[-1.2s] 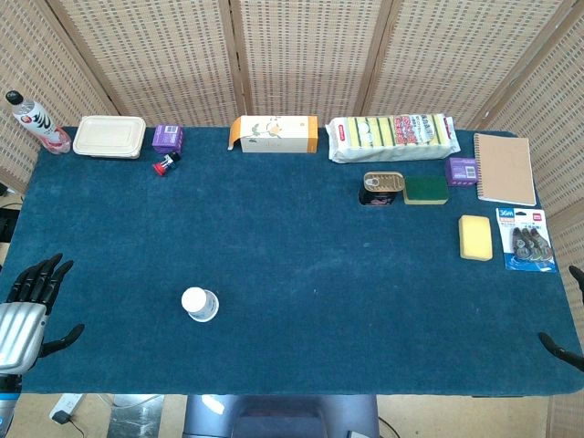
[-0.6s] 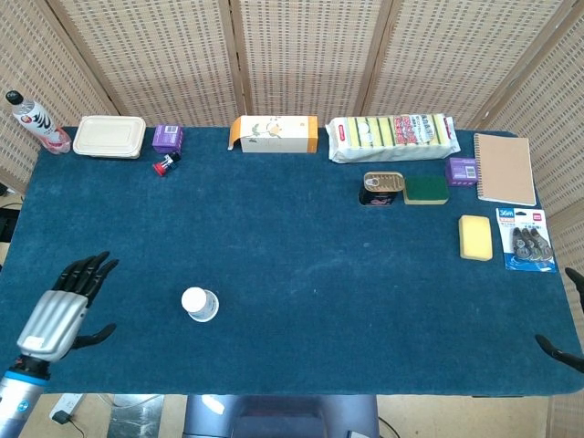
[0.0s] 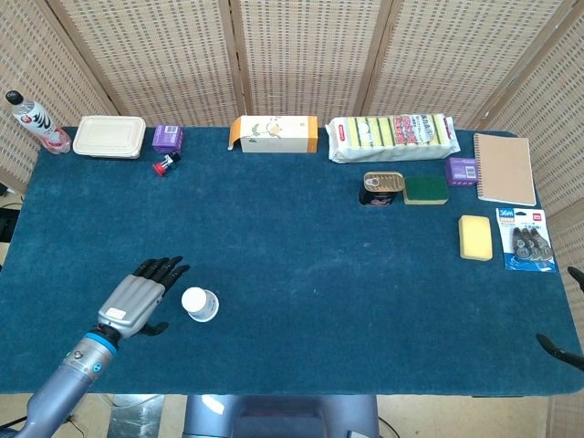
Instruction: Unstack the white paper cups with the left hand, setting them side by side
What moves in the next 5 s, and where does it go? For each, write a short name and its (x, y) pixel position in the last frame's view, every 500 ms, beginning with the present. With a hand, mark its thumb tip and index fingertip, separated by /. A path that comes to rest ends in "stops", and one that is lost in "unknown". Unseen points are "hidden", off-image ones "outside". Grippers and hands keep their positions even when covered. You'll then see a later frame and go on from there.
white paper cup: (200, 304) (200, 304) (200, 304) (200, 304) (199, 304) (198, 302) (199, 300) (195, 298) (173, 292) (158, 297) (167, 306)
white paper cup: (201, 306) (201, 306) (201, 306) (201, 306) (201, 305) (201, 304) (205, 302) (210, 309) stops
left robot hand: (167, 324)/(189, 266) (184, 322)/(204, 276) (186, 320)/(203, 280) (188, 316)/(202, 284) (187, 314)/(199, 284) (186, 313)/(198, 283) (186, 311)/(199, 281) (181, 308)/(192, 278) (157, 303)/(168, 273) (142, 307)/(152, 277) (152, 314)/(163, 287)
right robot hand: (537, 335)/(568, 267) (535, 336)/(567, 267) (534, 336)/(565, 267) (534, 336)/(565, 267) (534, 336)/(565, 268) (533, 337)/(564, 268) (533, 336)/(564, 268) (533, 336)/(564, 267) (530, 336)/(560, 268) stops

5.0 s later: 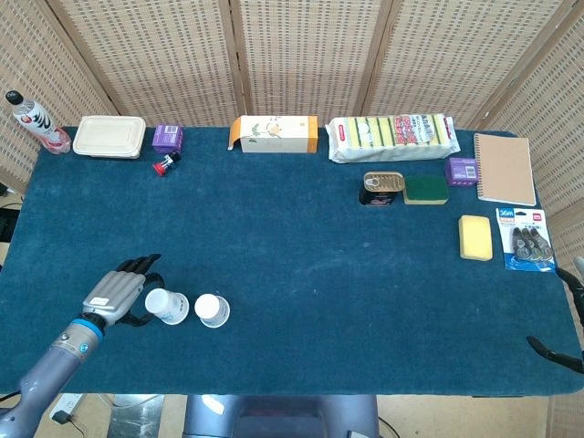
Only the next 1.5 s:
white paper cup: (167, 306) (177, 305) stops
left robot hand: (152, 314)/(163, 287) (164, 313)/(176, 275) (144, 311)/(151, 254) (112, 308)/(108, 247)

